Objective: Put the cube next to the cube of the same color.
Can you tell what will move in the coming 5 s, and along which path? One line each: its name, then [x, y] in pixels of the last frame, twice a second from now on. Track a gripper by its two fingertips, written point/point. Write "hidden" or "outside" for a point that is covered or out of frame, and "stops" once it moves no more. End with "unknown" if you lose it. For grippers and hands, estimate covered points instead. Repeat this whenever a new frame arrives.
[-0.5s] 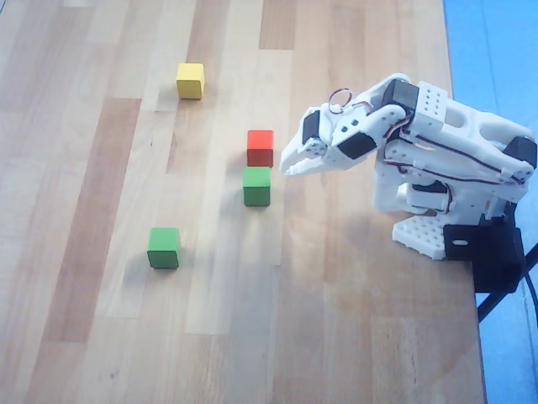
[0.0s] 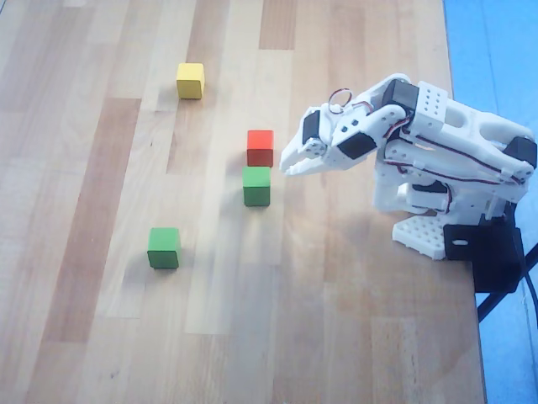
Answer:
white robot gripper: [281, 170]/[286, 174] [281, 170]/[286, 174] [281, 170]/[286, 174] [281, 170]/[286, 174] [281, 170]/[286, 174] [281, 170]/[286, 174] [281, 167]/[287, 172] [277, 157]/[291, 162] [244, 158]/[294, 161] [221, 164]/[293, 165] [235, 188]/[277, 184]

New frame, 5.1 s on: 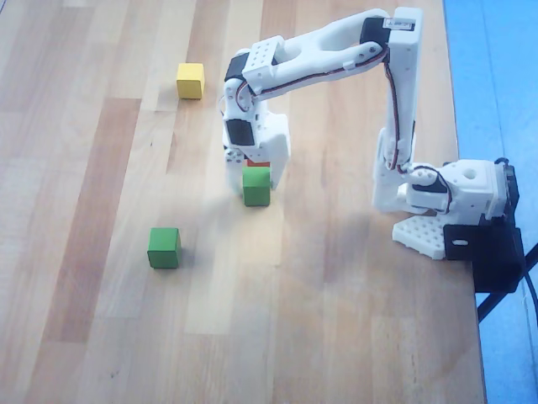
green cube: [256, 186] [223, 181] [189, 175] [174, 186] [171, 207] [168, 228] stops
white robot gripper: [238, 193]/[274, 188] [204, 186]/[240, 185] [170, 180]/[206, 183] [154, 191]/[191, 193] [151, 212]/[188, 212] [148, 234]/[185, 231] [197, 202]/[222, 204] [247, 169]/[260, 176] [278, 152]/[284, 161] [282, 158]/[288, 166] [287, 164]/[293, 171]

